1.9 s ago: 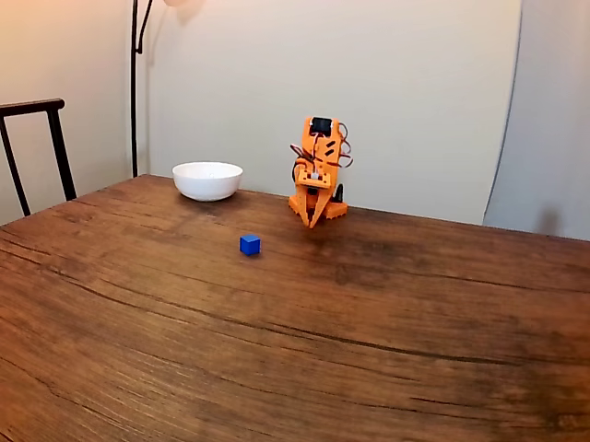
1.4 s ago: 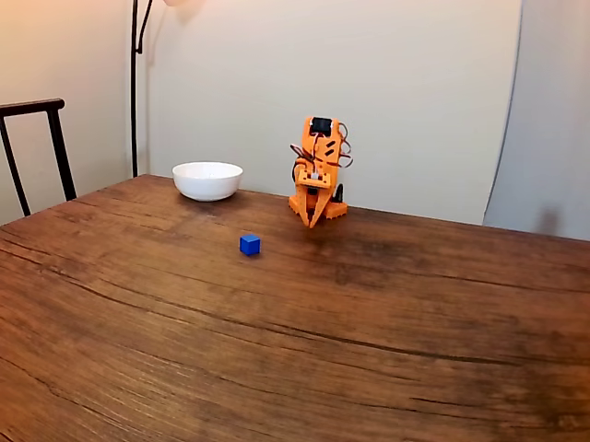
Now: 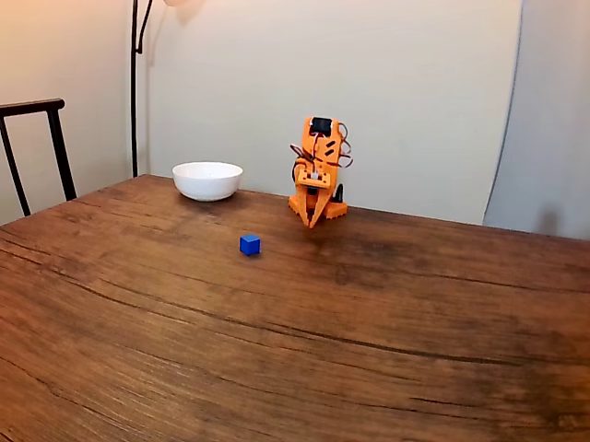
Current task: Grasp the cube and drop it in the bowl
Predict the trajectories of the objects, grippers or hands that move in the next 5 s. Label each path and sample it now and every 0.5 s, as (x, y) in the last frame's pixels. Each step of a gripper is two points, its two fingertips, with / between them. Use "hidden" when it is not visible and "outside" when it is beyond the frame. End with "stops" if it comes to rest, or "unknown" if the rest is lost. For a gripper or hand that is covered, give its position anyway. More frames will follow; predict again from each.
gripper: (306, 223)/(306, 223) (306, 223)/(305, 223) (289, 216)/(289, 216) (274, 195)/(274, 195) (265, 154)/(264, 149) (251, 140)/(249, 136) (253, 186)/(241, 173) (261, 223)/(246, 212) (257, 241)/(239, 236) (256, 255)/(238, 262) (251, 259)/(234, 264)

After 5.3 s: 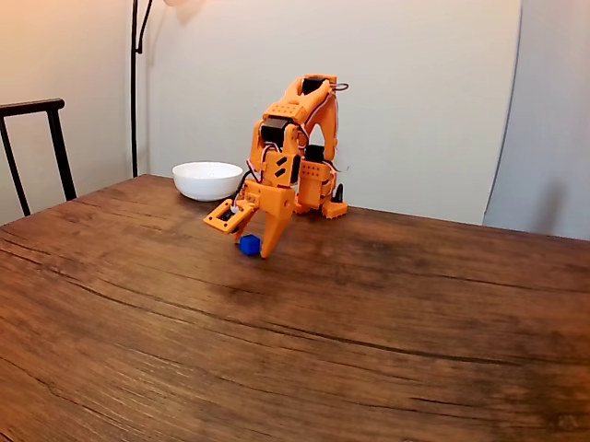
blue cube: (250, 245) (251, 245) (254, 247) (247, 236) (243, 190) (225, 138) (231, 112) (236, 122) (221, 137) (216, 159) (218, 176)
gripper: (252, 260)/(238, 266) (251, 261)/(243, 264) (252, 261)/(247, 263) (243, 247)/(237, 246) (244, 199)/(236, 196) (215, 133)/(204, 126) (223, 112)/(215, 105) (224, 115)/(220, 110) (206, 134)/(205, 130) (200, 154)/(200, 150) (203, 156)/(201, 147)

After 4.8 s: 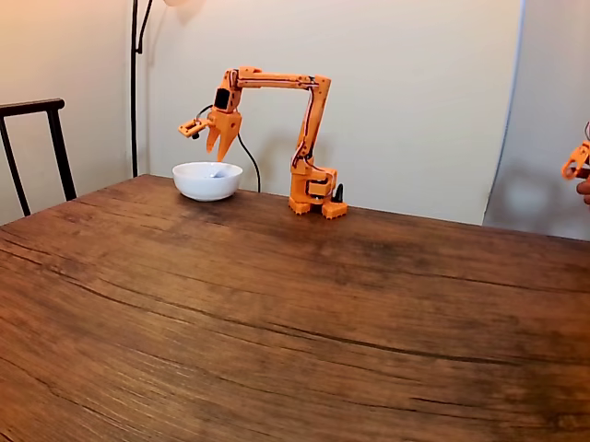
gripper: (200, 155)/(200, 147) (207, 142)/(201, 133) (226, 132)/(217, 126) (252, 124)/(252, 124) (279, 133)/(279, 133) (304, 141)/(304, 141) (307, 176)/(307, 176) (308, 208)/(308, 208) (302, 223)/(302, 223) stops

